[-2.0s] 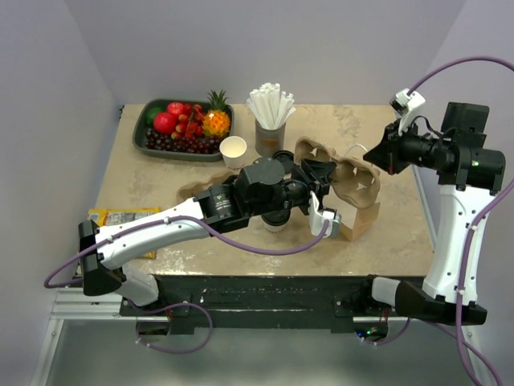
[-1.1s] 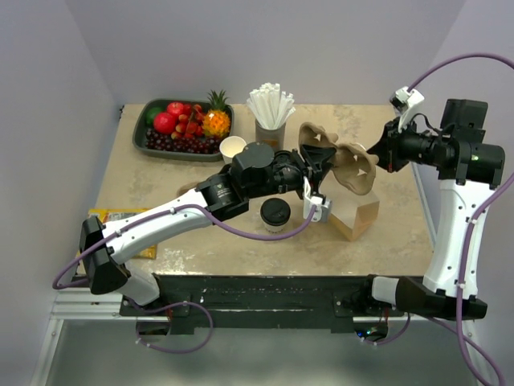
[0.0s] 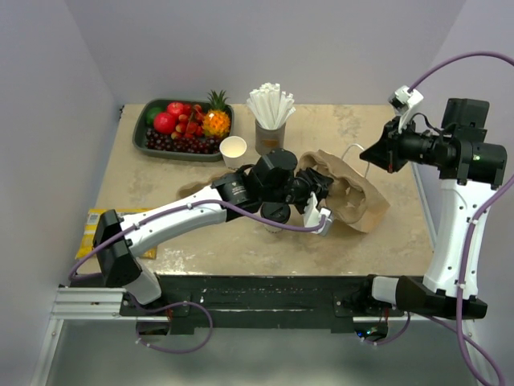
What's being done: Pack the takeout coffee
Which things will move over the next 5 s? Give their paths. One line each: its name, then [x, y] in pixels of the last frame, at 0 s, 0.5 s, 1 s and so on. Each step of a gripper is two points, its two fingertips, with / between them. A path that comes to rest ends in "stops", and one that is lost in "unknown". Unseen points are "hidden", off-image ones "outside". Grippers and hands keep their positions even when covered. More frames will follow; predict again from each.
brown pulp cup carrier: [332, 186] [340, 196] [334, 192] [329, 188] [323, 184] [323, 182] [324, 180] [330, 180] [339, 181] [334, 179] [330, 179]
brown paper bag: [349, 194] [356, 195] [350, 193] [345, 190] [339, 187] [343, 190] [348, 192] [358, 198] [368, 206] [368, 209] [368, 212]
robot's left gripper: [333, 182]/[328, 192] [337, 192]/[332, 202] [333, 186]/[329, 196] [326, 183]/[322, 193] [320, 178]/[316, 187] [327, 178]/[322, 187] [325, 169]/[320, 177] [331, 183]/[324, 191] [342, 177]/[337, 186] [338, 178]/[332, 187] [333, 177]/[327, 186]
robot's right gripper: [361, 154]/[362, 154] [358, 159]/[358, 159] [357, 159]/[357, 159] [355, 158]/[356, 157] [355, 154]/[356, 153] [355, 154]/[355, 154] [354, 155]/[355, 155] [354, 157]/[354, 157] [353, 161]/[353, 160] [354, 159]/[354, 158] [359, 153]/[359, 153]

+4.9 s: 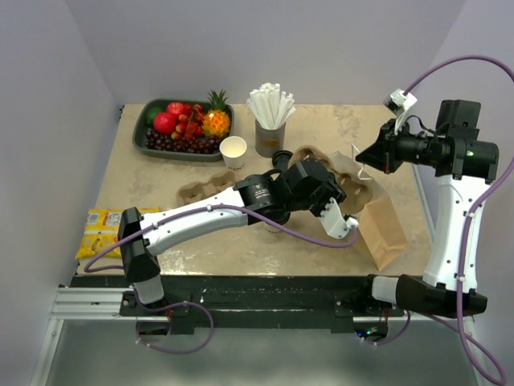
brown pulp cup carrier: [330, 179] [330, 179] [328, 177] [325, 182] [318, 167] [311, 150] [304, 146] [300, 146] [303, 153] [302, 159] [299, 164]
brown paper bag: [369, 212] [368, 211] [362, 203] [363, 203] [358, 203] [344, 193] [331, 179] [322, 169] [318, 166] stops
robot's left gripper: [333, 177]/[327, 185] [332, 177]/[327, 187] [328, 171]/[324, 181] [330, 177]/[326, 187] [322, 163]/[320, 173] [303, 133]/[305, 142] [294, 133]/[298, 142] [303, 132]/[303, 132] [311, 133]/[311, 133] [301, 117]/[309, 136] [302, 140]/[312, 158]
robot's right gripper: [357, 156]/[357, 156] [347, 149]/[348, 149] [333, 135]/[333, 134] [338, 166]/[338, 165] [336, 152]/[337, 151] [319, 111]/[319, 111] [321, 116]/[321, 115] [333, 123]/[333, 122] [347, 125]/[348, 125] [344, 130]/[344, 130] [341, 132]/[342, 131]

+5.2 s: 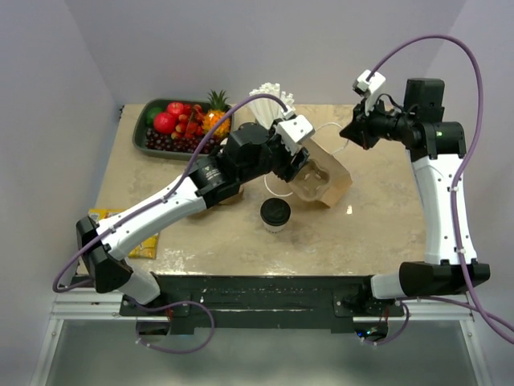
brown pulp cup carrier: [299, 167] [300, 166] [302, 169] [304, 172] [305, 167] [305, 161] [303, 157] [301, 157] [306, 163] [311, 167] [312, 163]
brown paper bag: [316, 170] [316, 170] [320, 173] [323, 177] [323, 177] [322, 177] [320, 177] [323, 177] [331, 178] stops
robot's left gripper: [295, 144]/[308, 160] [294, 151]/[306, 165] [298, 160]/[306, 170] [300, 163]/[308, 173] [302, 153]/[310, 162] [307, 156]/[314, 164] [298, 149]/[306, 157] [293, 151]/[300, 157] [303, 161]/[307, 167] [310, 162]/[312, 169] [312, 155]/[314, 164]
robot's right gripper: [341, 132]/[341, 132] [342, 133]/[342, 133] [342, 133]/[342, 133] [341, 135]/[341, 135] [341, 138]/[341, 138] [339, 138]/[340, 138] [337, 139]/[337, 139] [335, 141]/[336, 141] [334, 140]/[335, 139] [335, 136]/[335, 136] [335, 141]/[335, 141]

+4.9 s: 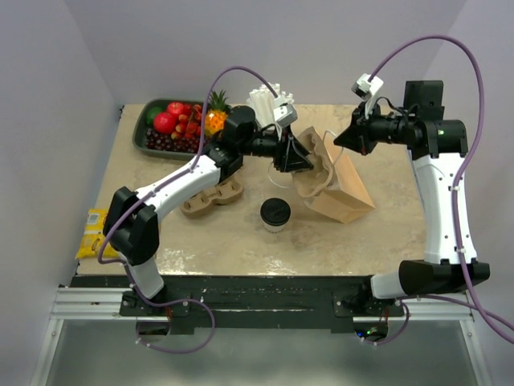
brown pulp cup carrier: [312, 164] [313, 159] [309, 149] [305, 143] [302, 142] [304, 147] [313, 161] [319, 171] [323, 174] [327, 176] [331, 179]
brown paper bag: [333, 178] [334, 177] [332, 177] [331, 178] [330, 178] [330, 179] [331, 182] [334, 183] [341, 181] [349, 184] [357, 193]
robot's left gripper: [311, 157]/[313, 165] [311, 152]/[314, 161] [307, 147]/[310, 157] [309, 142]/[316, 153] [299, 133]/[306, 144] [306, 139]/[313, 151] [312, 154]/[318, 166] [314, 163]/[321, 173] [318, 166]/[324, 176] [323, 165]/[329, 174] [332, 171]/[335, 181]
robot's right gripper: [335, 141]/[335, 140] [334, 143]/[334, 143] [335, 140]/[335, 140] [335, 134]/[335, 134] stops

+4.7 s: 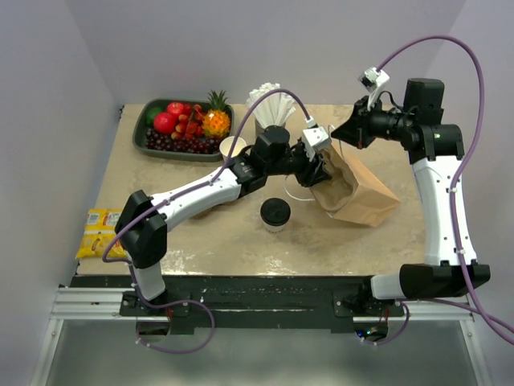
brown pulp cup carrier: [329, 177] [332, 180] [336, 177] [338, 181] [337, 182] [338, 184] [338, 186] [338, 186] [334, 174] [335, 177] [331, 193]
brown paper bag: [353, 187] [360, 197] [363, 198] [369, 204] [368, 205] [365, 208] [362, 212] [358, 213] [354, 201] [354, 201] [357, 208]
robot's left gripper: [327, 167]/[332, 177] [332, 172]/[336, 181] [331, 168]/[337, 176] [340, 173]/[343, 181] [339, 180]/[343, 187] [339, 176]/[342, 185] [337, 183]/[340, 193] [341, 185]/[344, 194] [335, 172]/[339, 181] [335, 170]/[340, 179] [330, 192]/[335, 200]
robot's right gripper: [332, 133]/[332, 133] [332, 133]/[332, 133] [334, 135]/[334, 135] [333, 135]/[334, 135] [333, 135]/[333, 135] [331, 135]/[331, 135] [337, 138]/[337, 137] [331, 141]/[331, 141] [323, 121]/[323, 121] [323, 128]/[323, 128] [329, 150]/[329, 150]

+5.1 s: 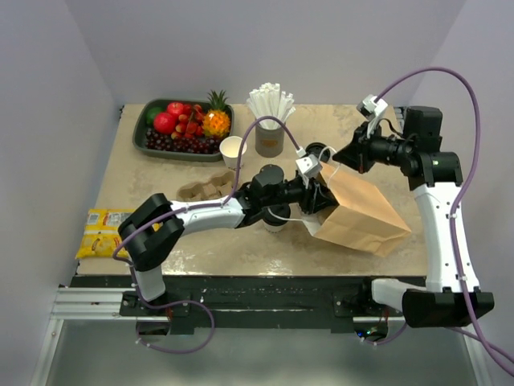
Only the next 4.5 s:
brown pulp cup carrier: [329, 199] [336, 204] [334, 194] [330, 185] [330, 186] [335, 188] [342, 189] [347, 189] hidden [337, 166]
brown paper bag: [357, 211] [366, 222] [357, 215] [350, 196] [352, 190] [360, 191] [366, 193] [366, 197] [364, 200] [360, 195]
robot's left gripper: [331, 193]/[336, 202] [346, 207]/[350, 216] [343, 195]/[348, 204] [329, 173]/[335, 182] [330, 174]/[337, 182] [337, 182]/[343, 190] [347, 178]/[353, 186] [348, 177]/[355, 187] [345, 175]/[357, 191] [338, 155]/[353, 177]
robot's right gripper: [334, 156]/[334, 156] [336, 159]/[336, 159] [323, 145]/[324, 145] [314, 137]/[314, 137] [328, 146]/[328, 146] [329, 145]/[330, 145] [327, 146]/[328, 146] [327, 144]/[327, 144] [327, 144]/[327, 144] [336, 135]/[336, 135]

